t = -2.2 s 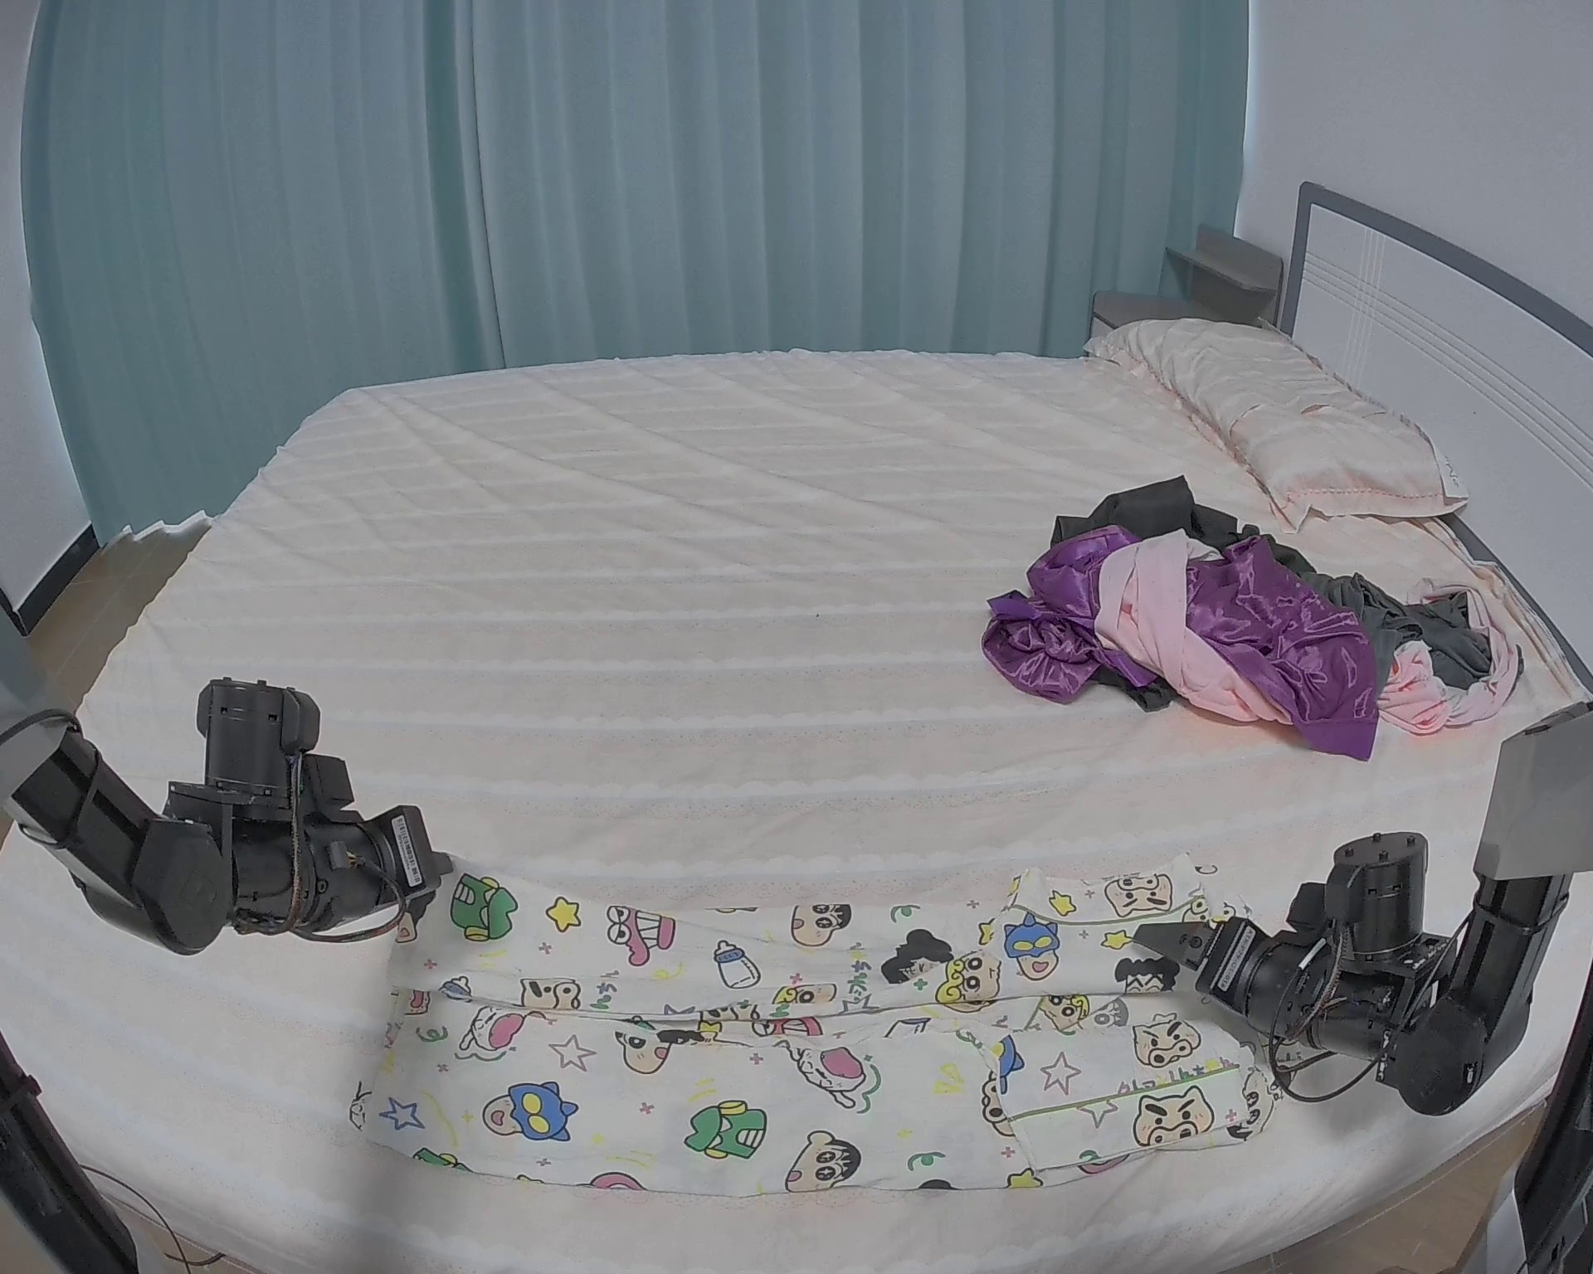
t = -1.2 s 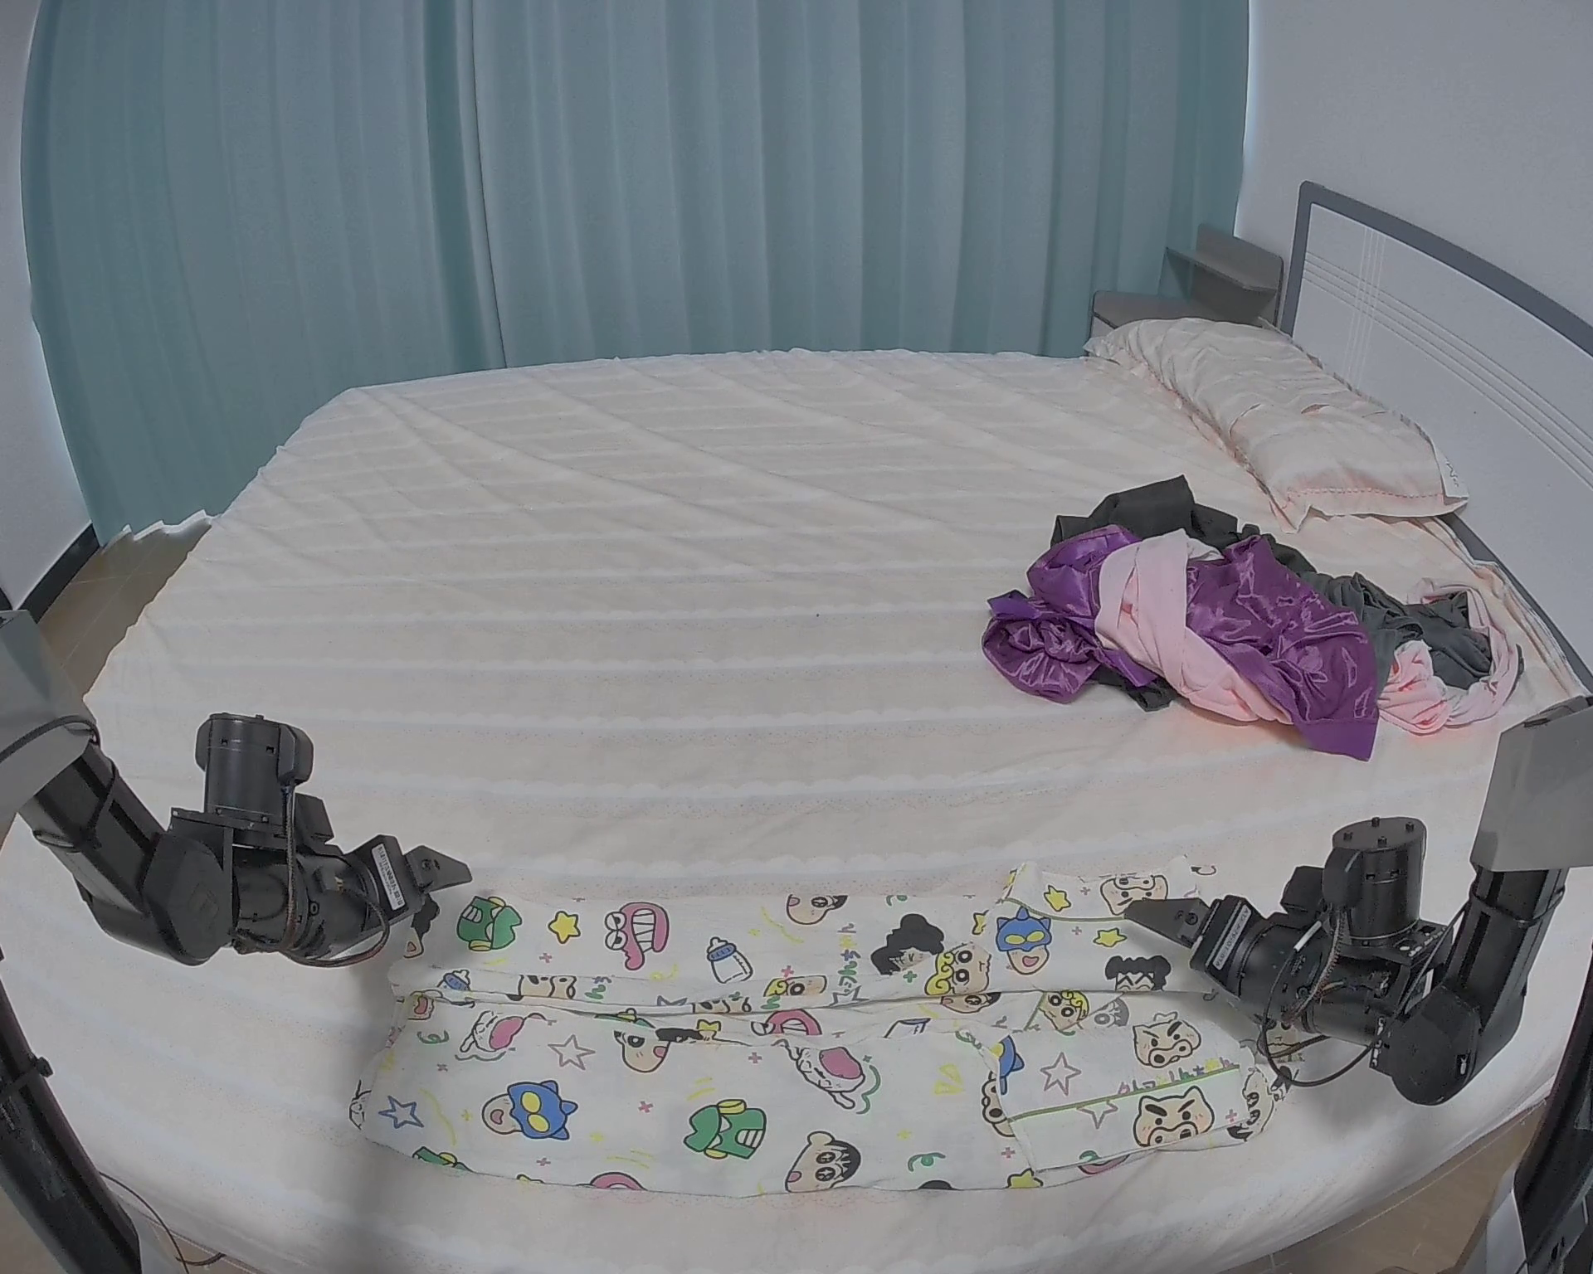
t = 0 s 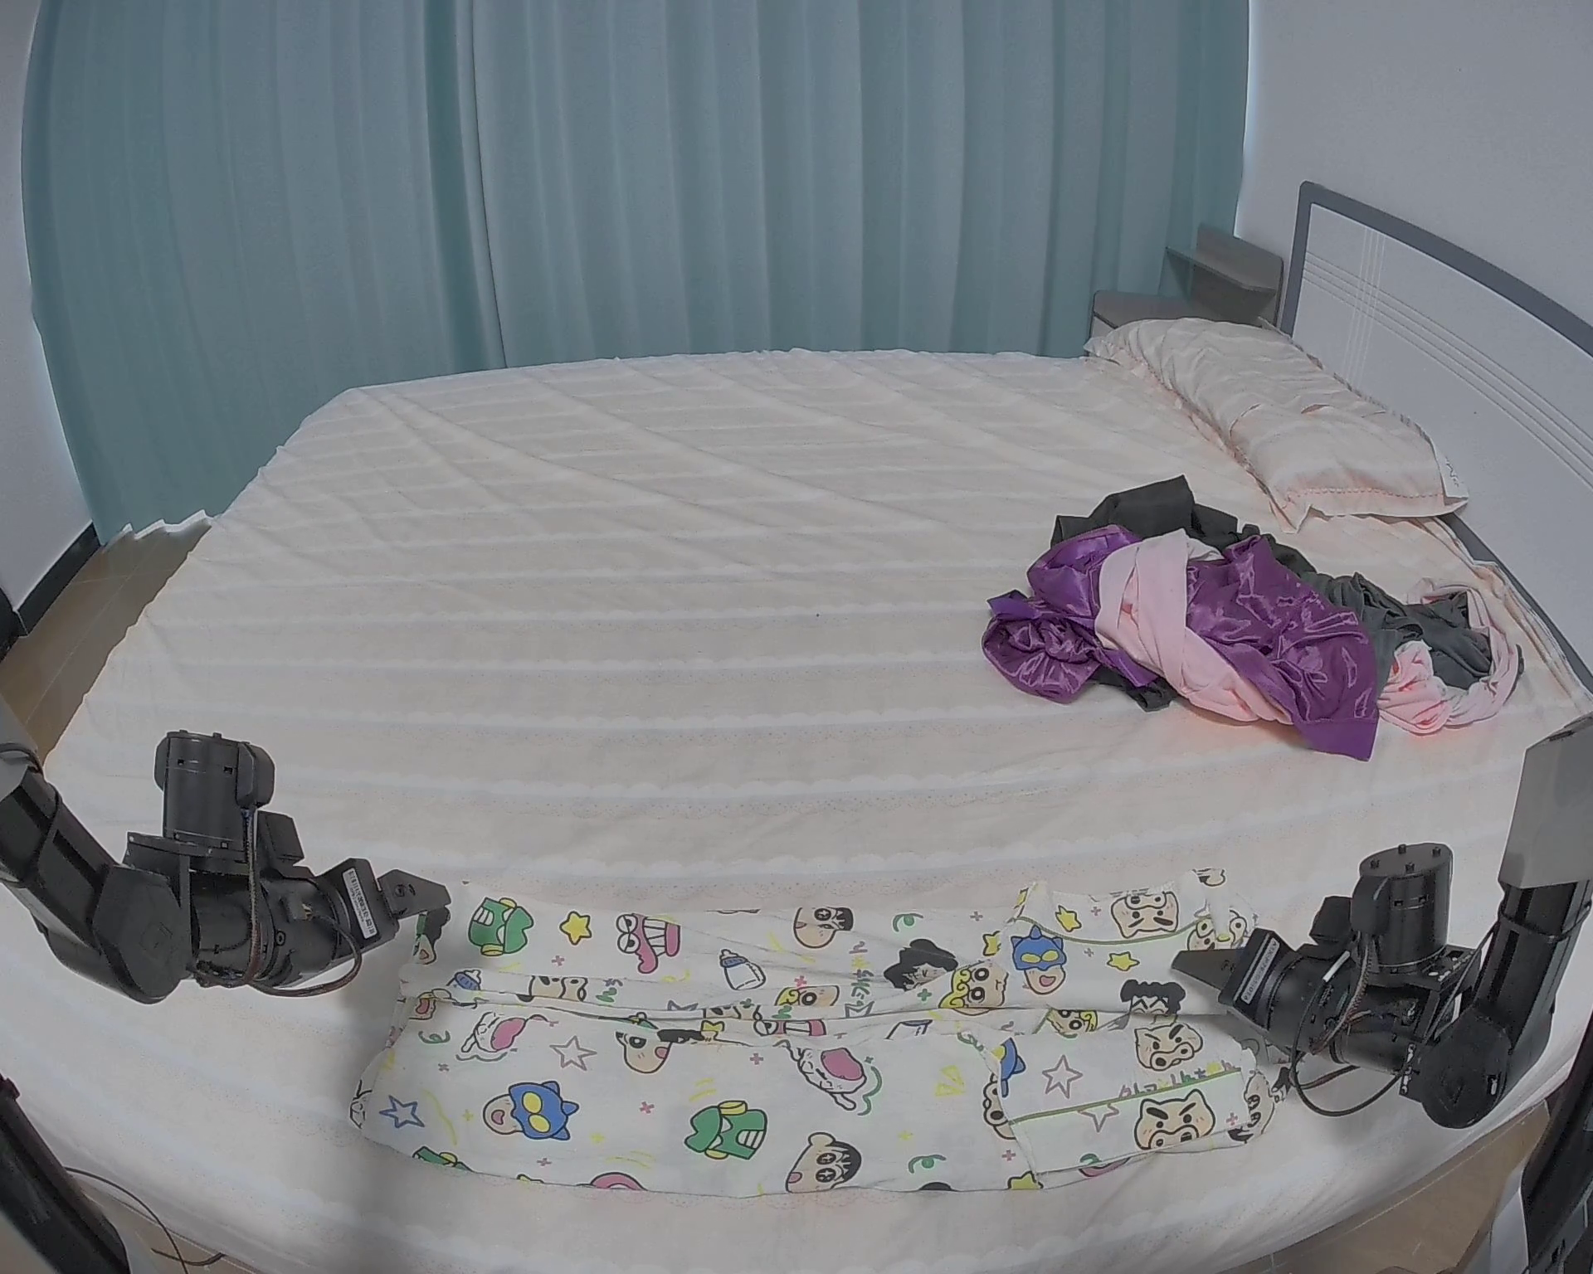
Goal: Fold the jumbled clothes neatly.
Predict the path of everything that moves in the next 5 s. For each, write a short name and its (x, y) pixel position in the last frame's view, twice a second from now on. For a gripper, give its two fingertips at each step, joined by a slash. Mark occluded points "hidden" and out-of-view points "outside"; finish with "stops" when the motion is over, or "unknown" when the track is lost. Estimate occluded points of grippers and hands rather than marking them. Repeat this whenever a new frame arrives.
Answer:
white cartoon-print shirt: (819, 1040) (819, 1040) (819, 1040) (816, 1038) (801, 1033) (785, 1029) (673, 1013) (578, 1000) (641, 1011) (700, 1018) (752, 1020)
robot's left gripper: (352, 944)/(443, 899) (372, 982)/(473, 981) (416, 993)/(517, 997) (466, 1007)/(472, 1007) (446, 988)/(453, 988) (401, 948)/(408, 947) (296, 906)/(302, 905) (159, 838)/(164, 836) (304, 848)/(311, 847) (601, 862)/(610, 862) (818, 871)/(828, 871)
robot's right gripper: (1182, 960)/(1215, 986) (1169, 939)/(1235, 993) (1167, 940)/(1234, 993) (1168, 940)/(1234, 994) (1170, 937)/(1236, 990) (1181, 920)/(1245, 976) stops

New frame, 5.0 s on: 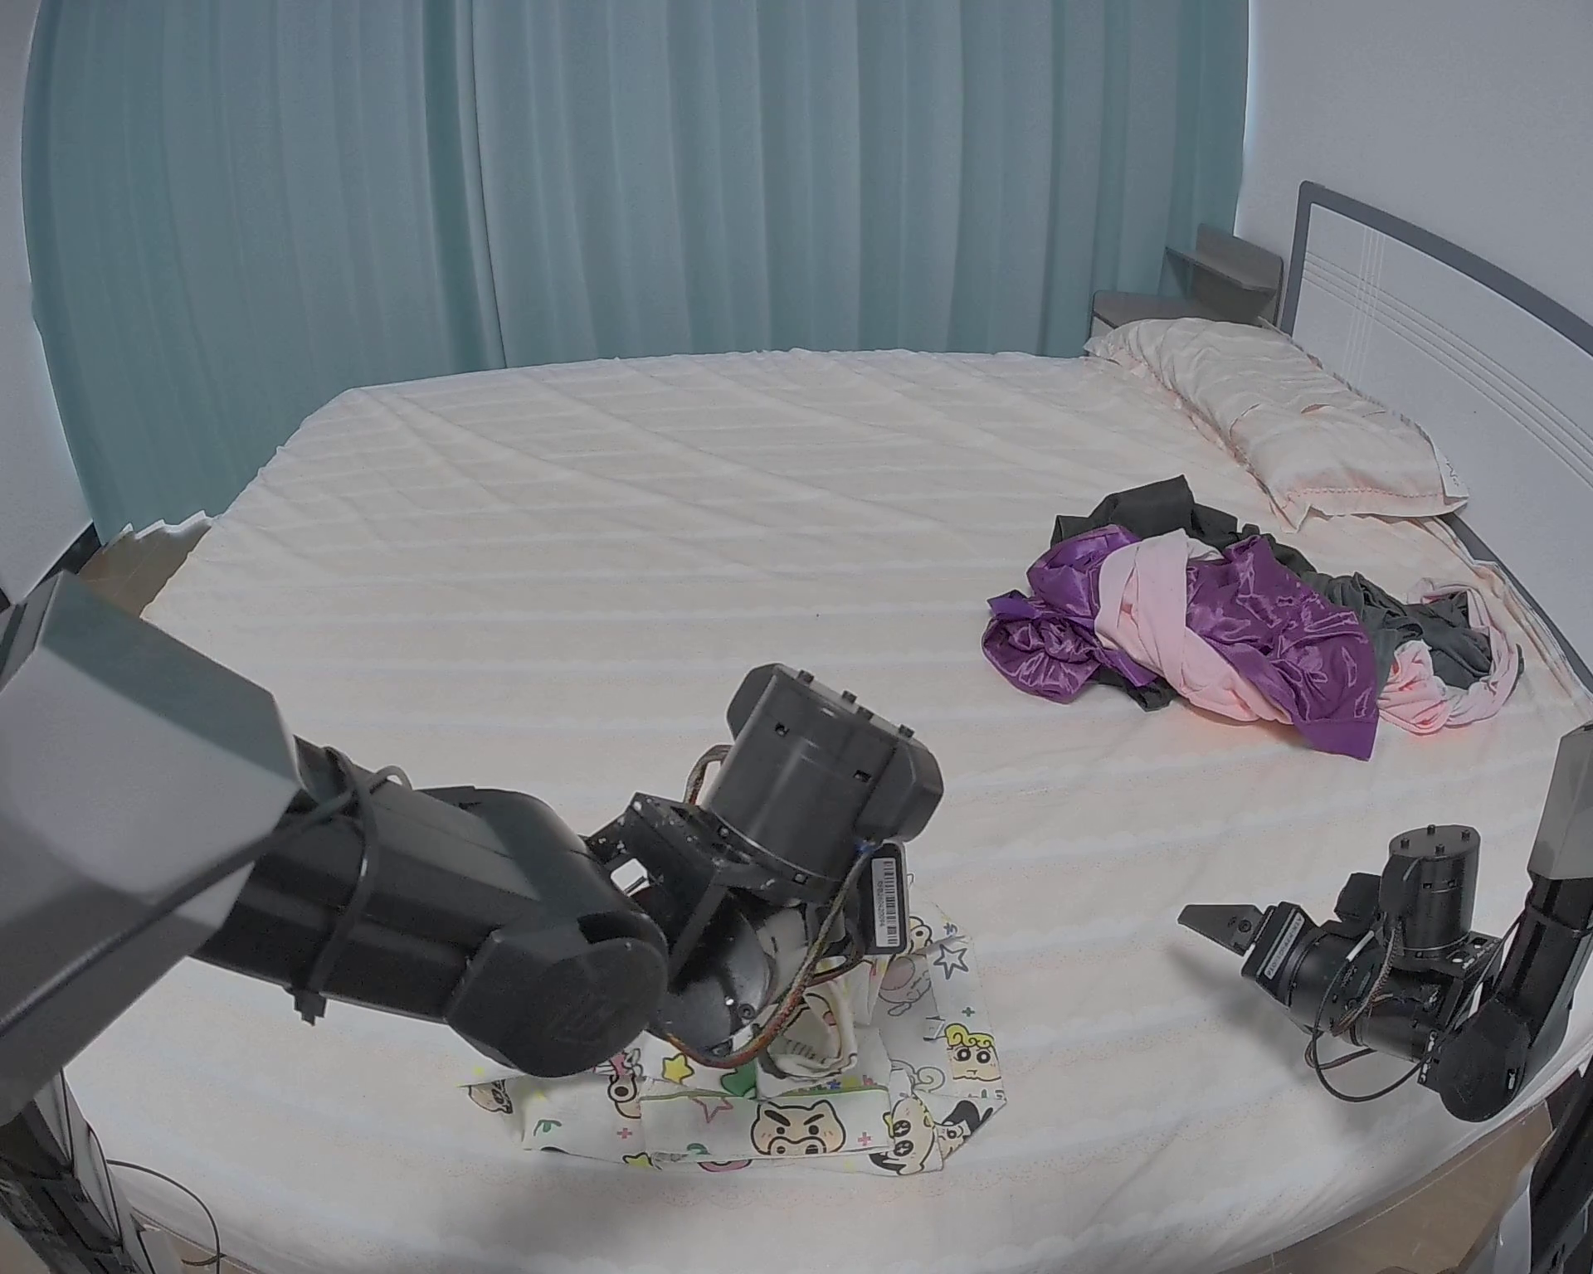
white cartoon-print shirt: (752, 1020) (756, 1021) (760, 1022) (764, 1023) (764, 1023) (764, 1005) (757, 955) (782, 953) (836, 958) (866, 965) (866, 965)
robot's left gripper: (818, 871)/(828, 871) (867, 890)/(877, 889) (882, 871)/(894, 869) (810, 887)/(985, 852) (743, 927)/(918, 888) (594, 1033)/(745, 987) (546, 1035)/(690, 981) (526, 987)/(668, 926) (461, 937)/(596, 871) (465, 914)/(604, 852) (472, 945)/(612, 891)
robot's right gripper: (1187, 914)/(1250, 971) (1184, 916)/(1248, 973) (1185, 915)/(1248, 972) (1181, 918)/(1246, 975) (1175, 923)/(1240, 978) (1136, 946)/(1206, 995) (1113, 958)/(1186, 1003) (1114, 960)/(1187, 1005) (1113, 963)/(1186, 1007) (1107, 958)/(1180, 1001) (1044, 955)/(1123, 991)

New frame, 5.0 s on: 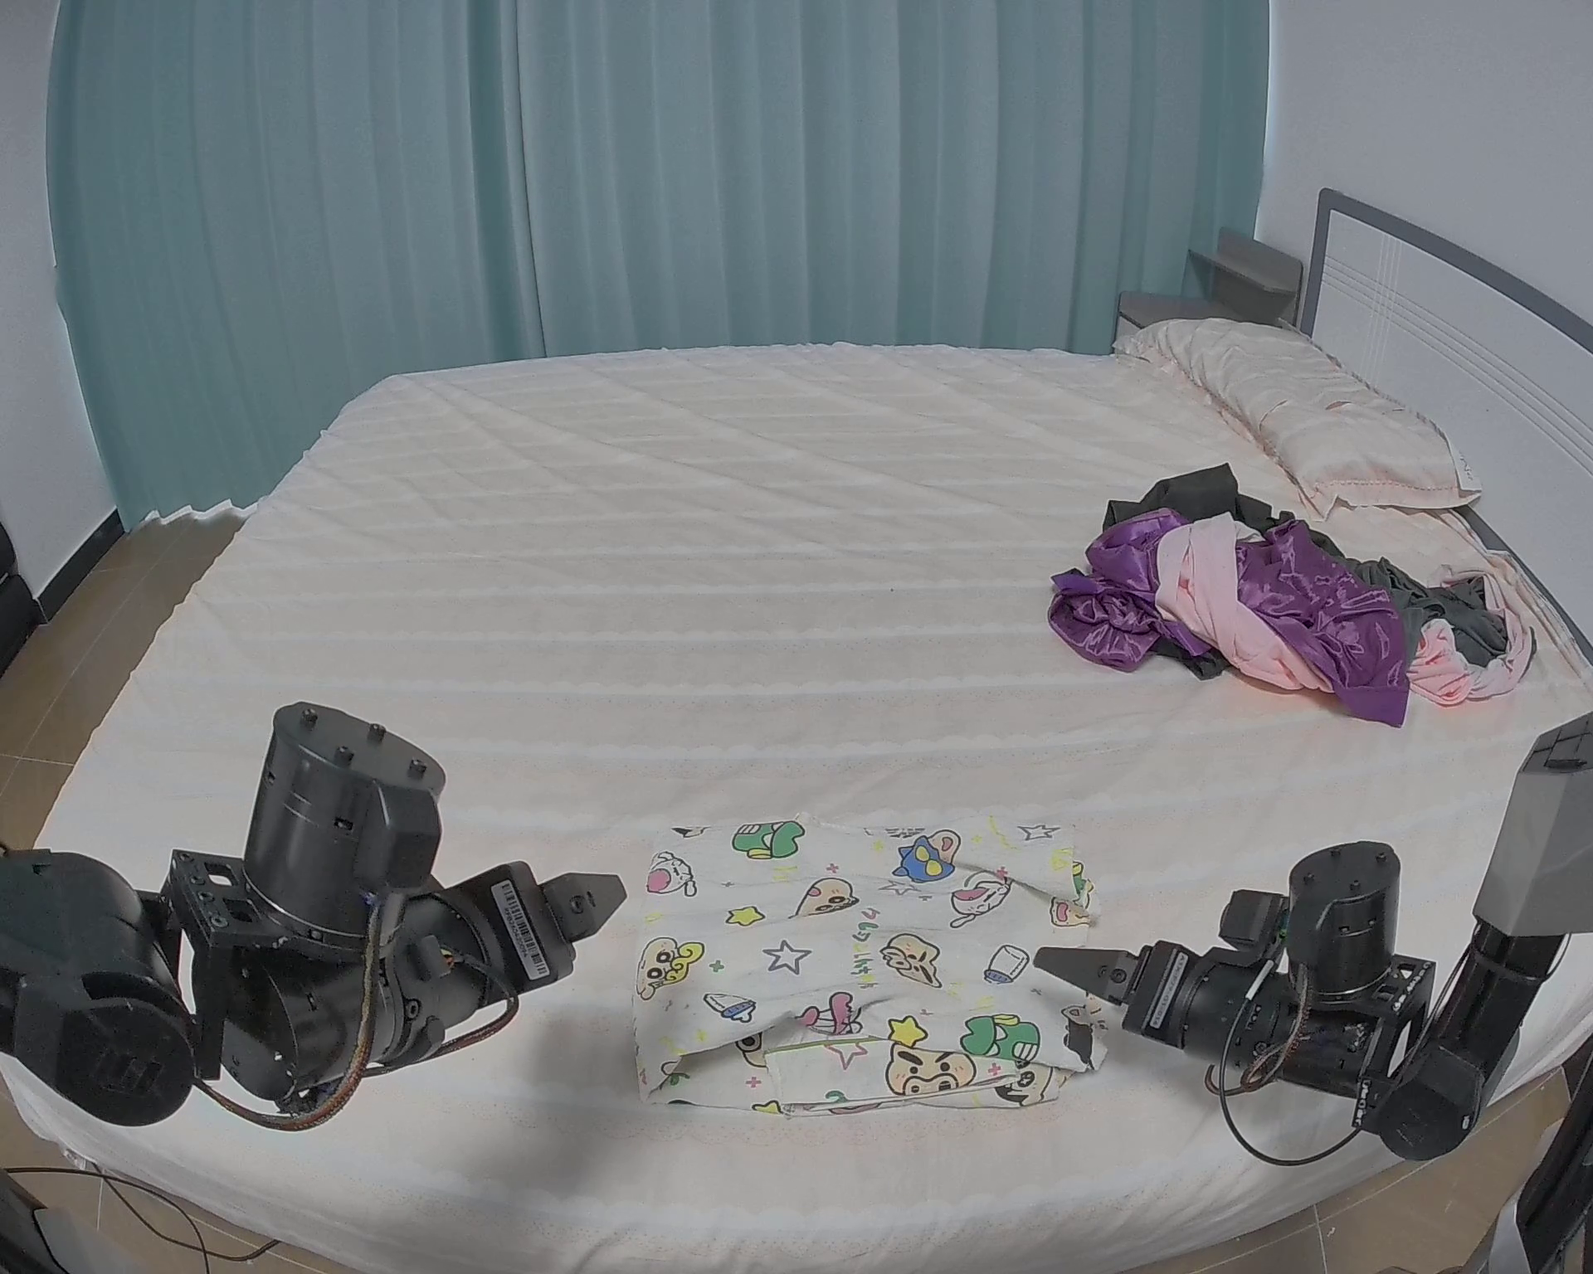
robot's left gripper: (472, 945)/(612, 891) (474, 958)/(613, 902) (475, 971)/(614, 919) (468, 969)/(607, 917) (468, 969)/(607, 917) (471, 969)/(611, 917) (474, 973)/(613, 922) (475, 978)/(613, 925) (477, 977)/(615, 924) (565, 947)/(700, 893) (651, 966)/(775, 931)
robot's right gripper: (1044, 955)/(1123, 991) (1001, 1012)/(1088, 1037) (1060, 1038)/(1064, 1039) (1103, 1029)/(1107, 1030) (1091, 1024)/(1158, 1040) (1057, 842)/(1138, 884) (1017, 833)/(1070, 857) (1083, 842)/(1087, 844) (1071, 829)/(1134, 865) (1054, 901)/(1138, 942) (985, 944)/(1071, 983)

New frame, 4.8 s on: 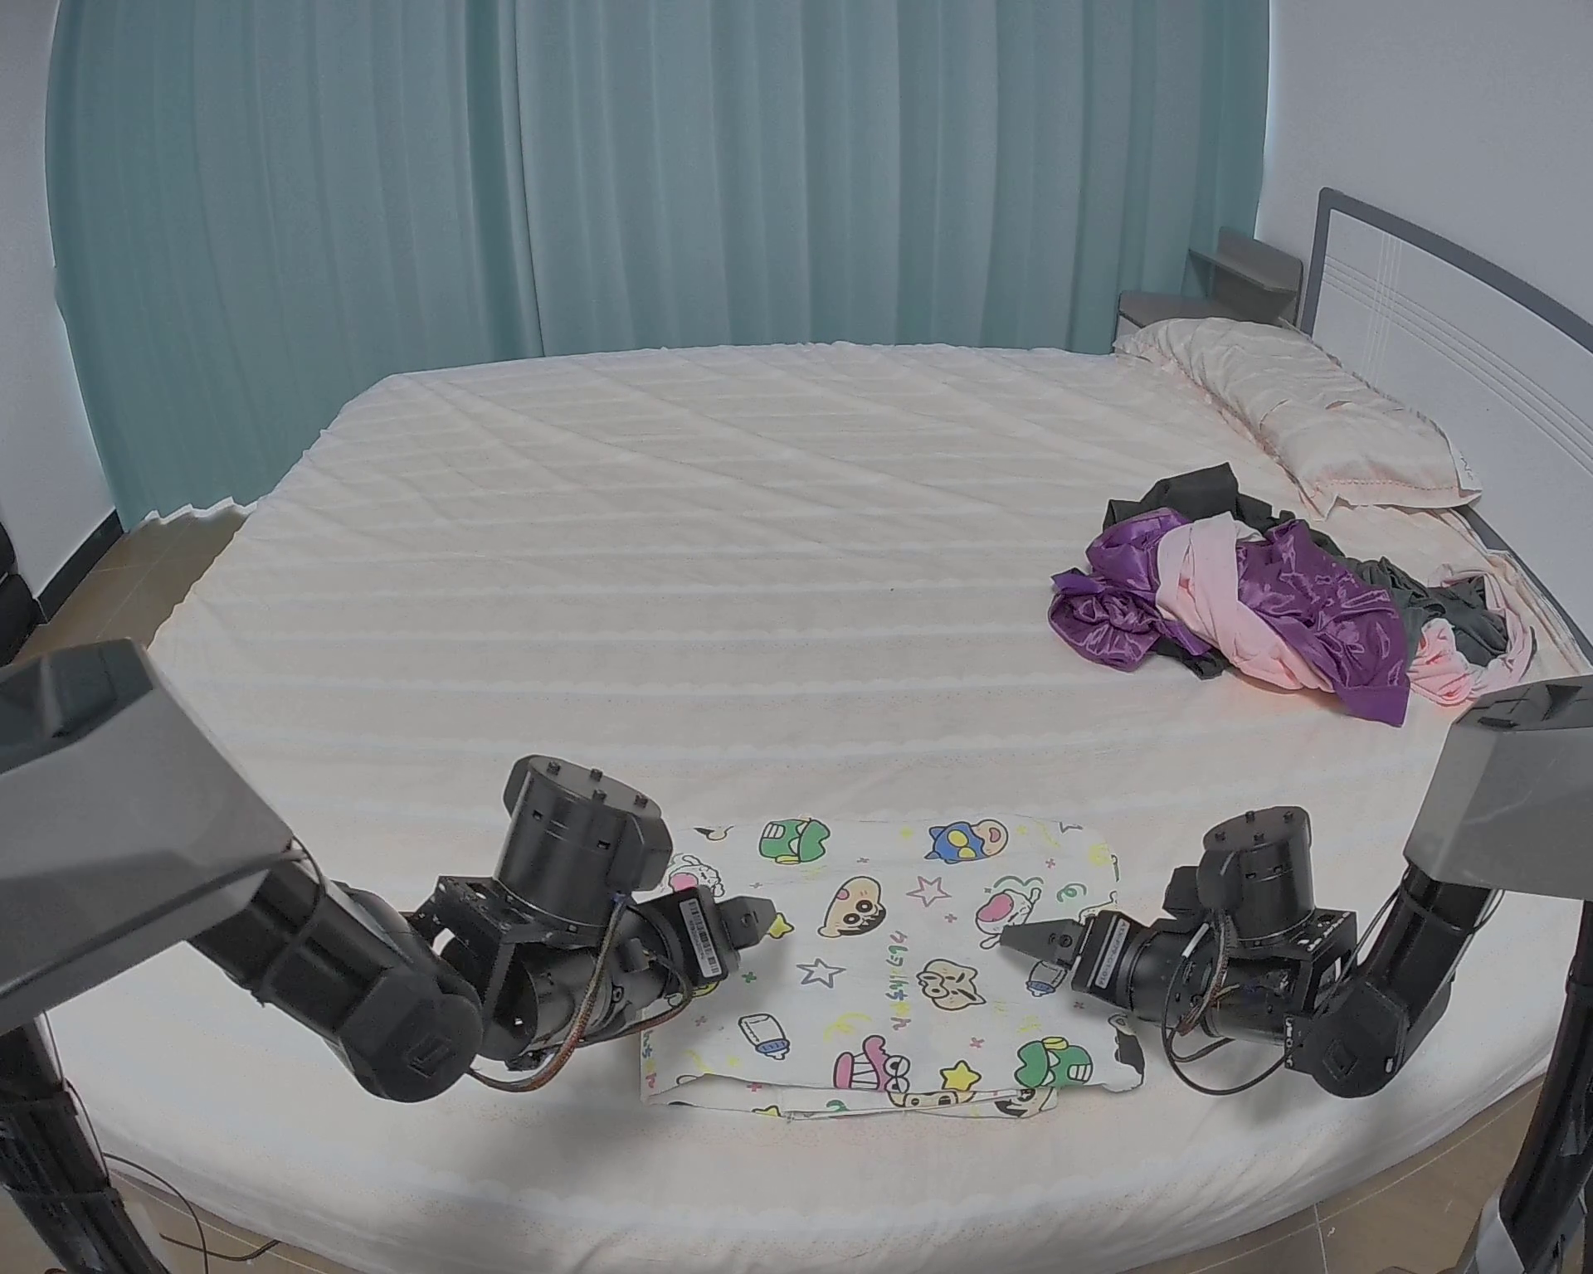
robot's left gripper: (634, 948)/(762, 909) (673, 967)/(795, 932) (739, 956)/(754, 952) (732, 946)/(750, 939) (729, 942)/(748, 935) (746, 944)/(765, 937) (759, 942)/(779, 935) (746, 939)/(765, 932) (686, 973)/(792, 932) (617, 954)/(746, 897) (618, 910)/(745, 839)
robot's right gripper: (1009, 933)/(1093, 975) (963, 945)/(1050, 983) (957, 951)/(1040, 987) (999, 966)/(1006, 969) (1008, 953)/(1014, 957) (1021, 938)/(1028, 942) (1035, 932)/(1041, 935) (1037, 931)/(1043, 934) (1024, 945)/(1050, 956) (1063, 950)/(1150, 985) (1093, 1047)/(1110, 1050)

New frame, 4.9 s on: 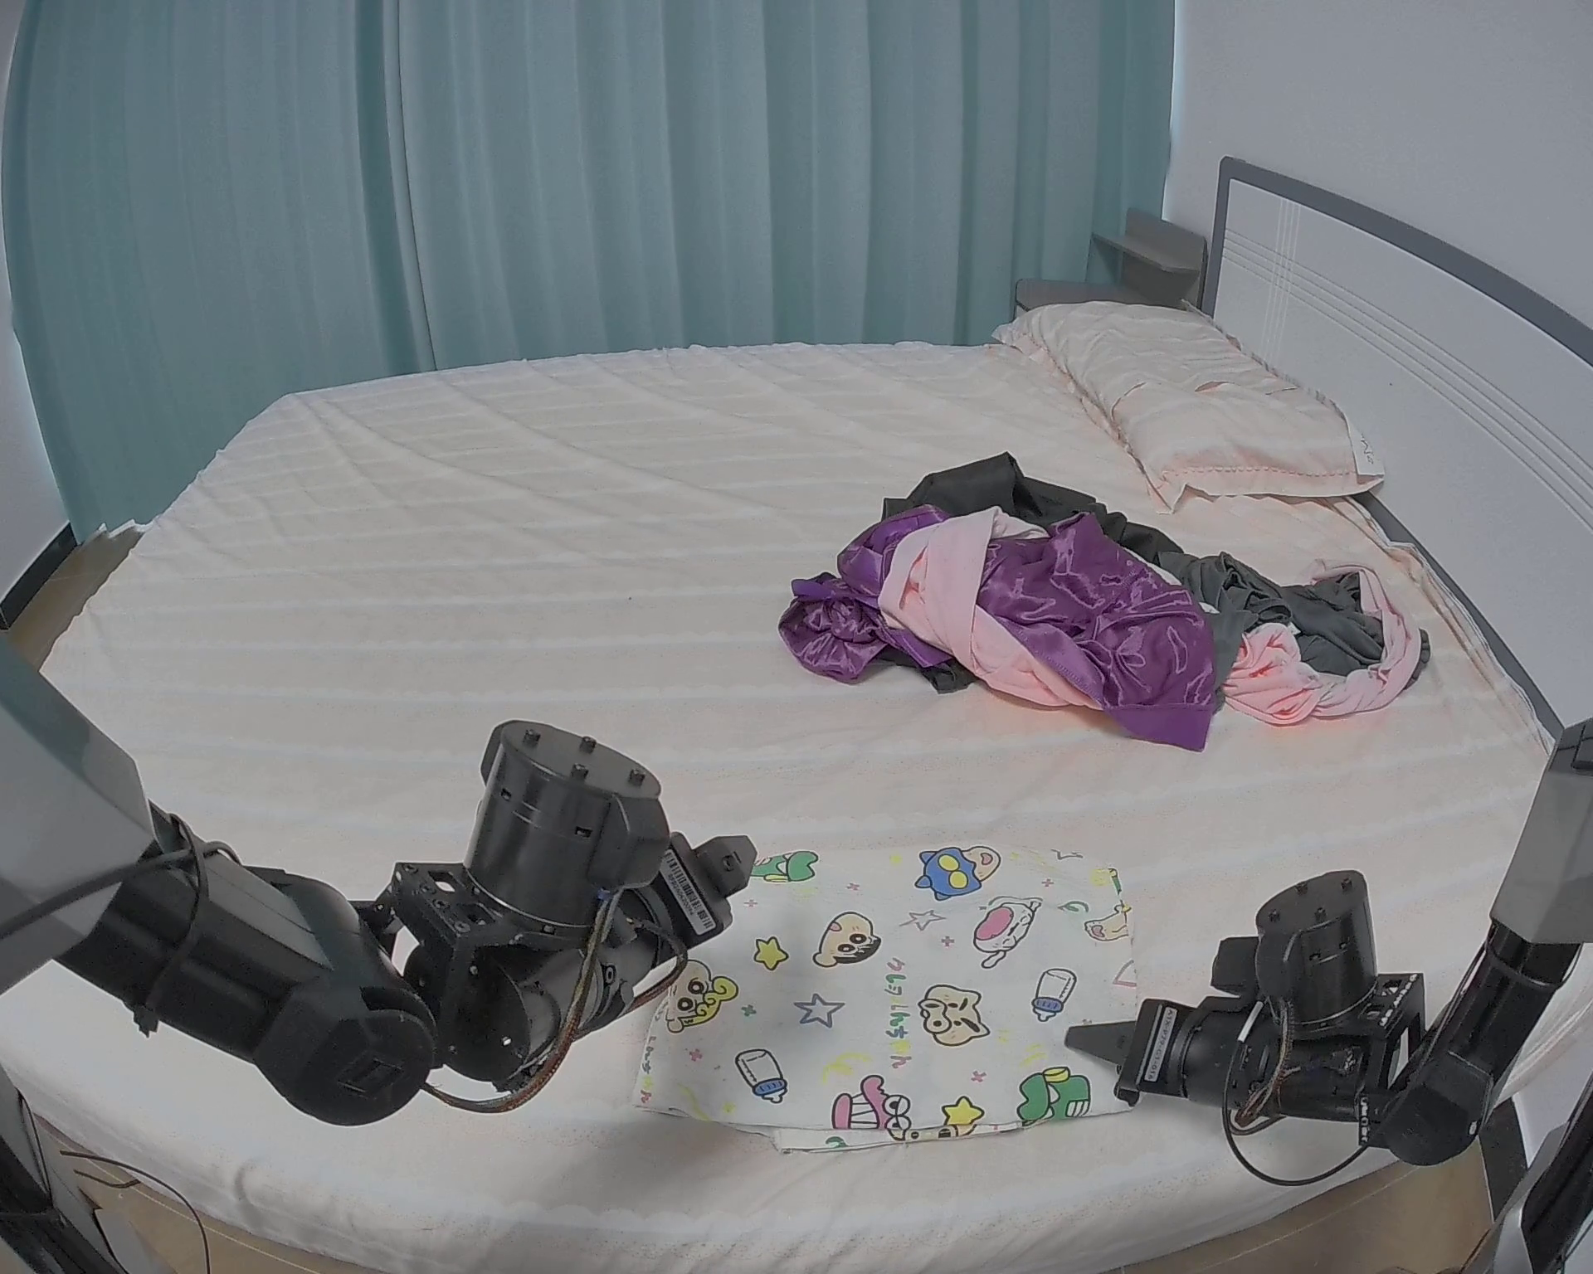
robot's left gripper: (613, 920)/(740, 851) (653, 891)/(775, 810) (719, 948)/(834, 867) (708, 992)/(820, 923) (670, 931)/(786, 845) (595, 947)/(714, 870) (625, 989)/(746, 924) (660, 966)/(778, 900) (594, 1022)/(718, 968) (587, 1082)/(721, 1065) (672, 1080)/(679, 1080)
robot's right gripper: (1070, 1030)/(1121, 1042) (1115, 1062)/(1129, 1065) (1075, 1045)/(1168, 1065) (1083, 994)/(1172, 1021) (1059, 854)/(1144, 902) (1067, 852)/(1082, 861) (1096, 846)/(1099, 849) (1077, 831)/(1158, 881) (1112, 869)/(1193, 916) (1098, 915)/(1183, 953) (1096, 913)/(1182, 951)

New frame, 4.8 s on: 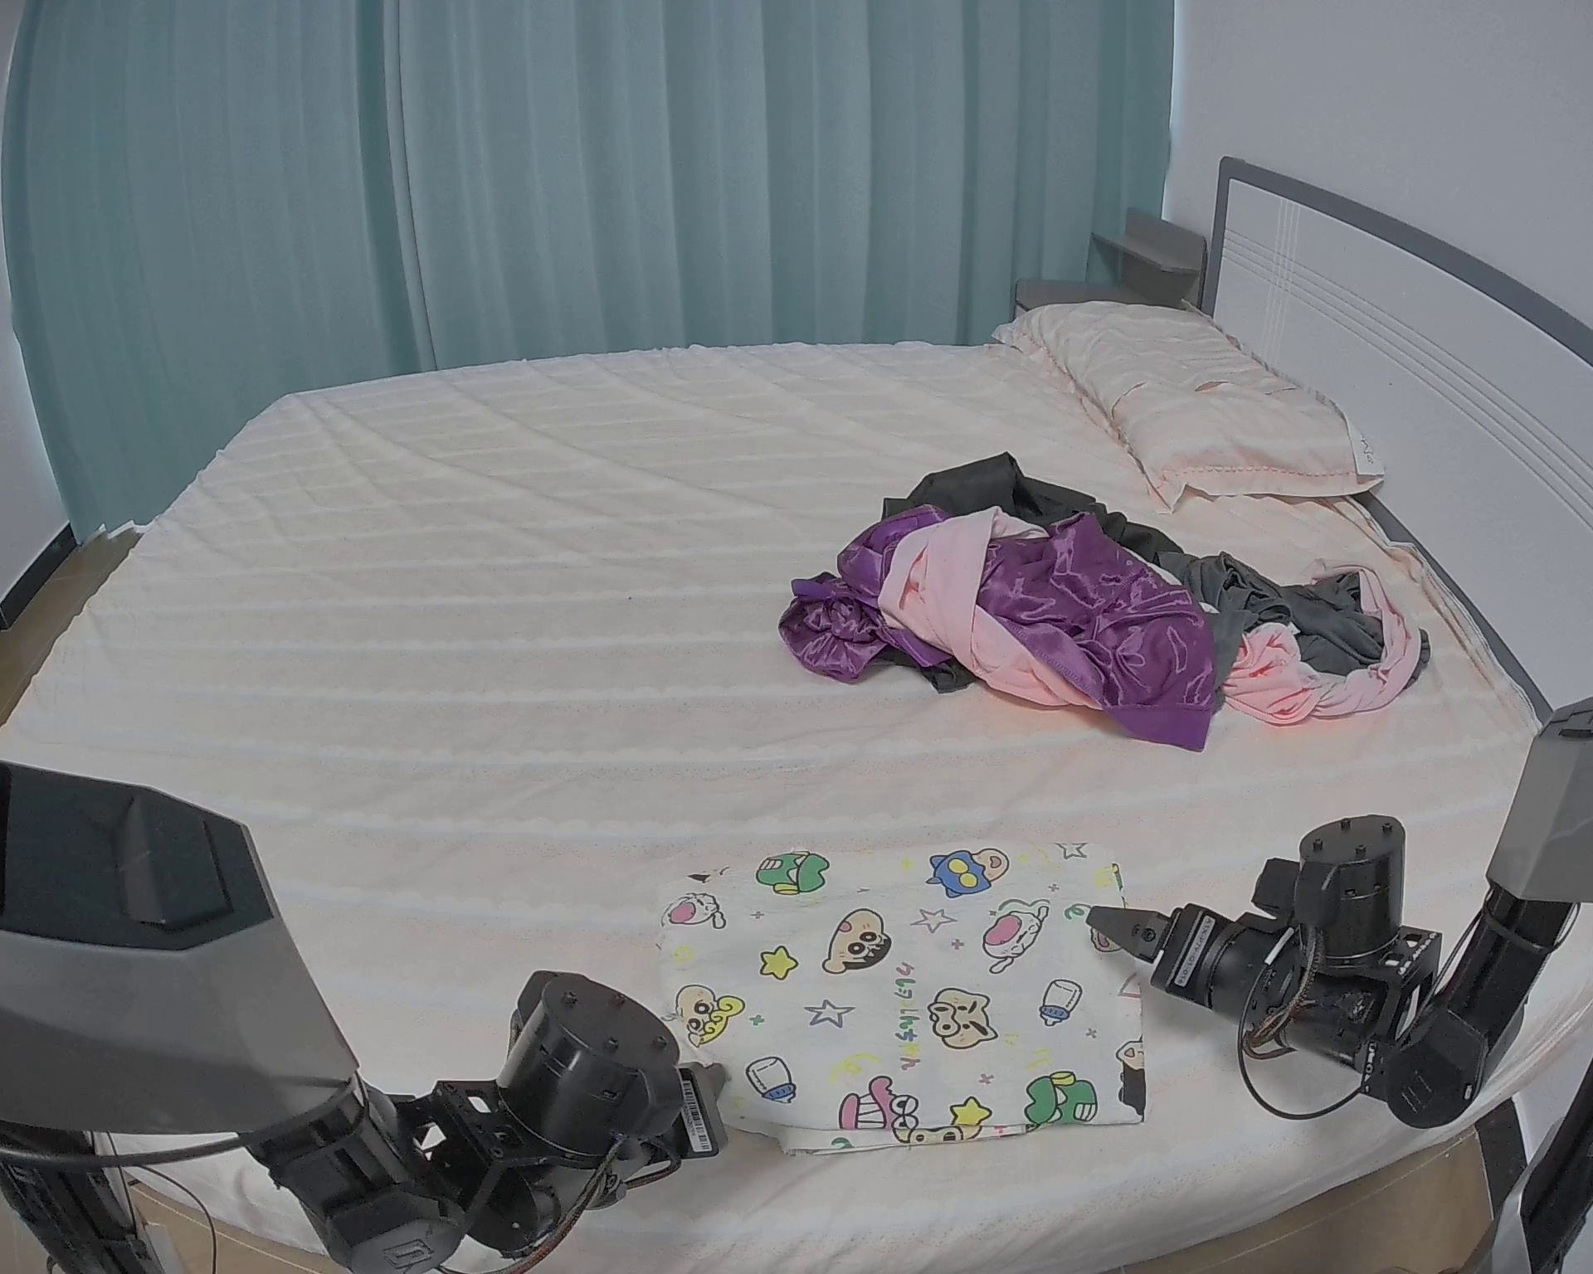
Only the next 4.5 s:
robot's left gripper: (645, 1079)/(717, 1070) (686, 1099)/(693, 1098) (595, 1082)/(732, 1063) (475, 968)/(609, 923) (272, 926)/(402, 895) (142, 975)/(257, 955) (7, 985)/(100, 968) outside/(35, 1006) (61, 1041)/(175, 1099) (66, 1057)/(177, 1112)
robot's right gripper: (1096, 913)/(1181, 952) (1096, 915)/(1181, 953) (1107, 921)/(1193, 958) (1166, 935)/(1254, 962) (1289, 948)/(1379, 963) (1453, 1018)/(1532, 1013) (1547, 1011)/outside (1571, 1019)/outside (1535, 1034)/outside (1488, 1082)/(1574, 1025)

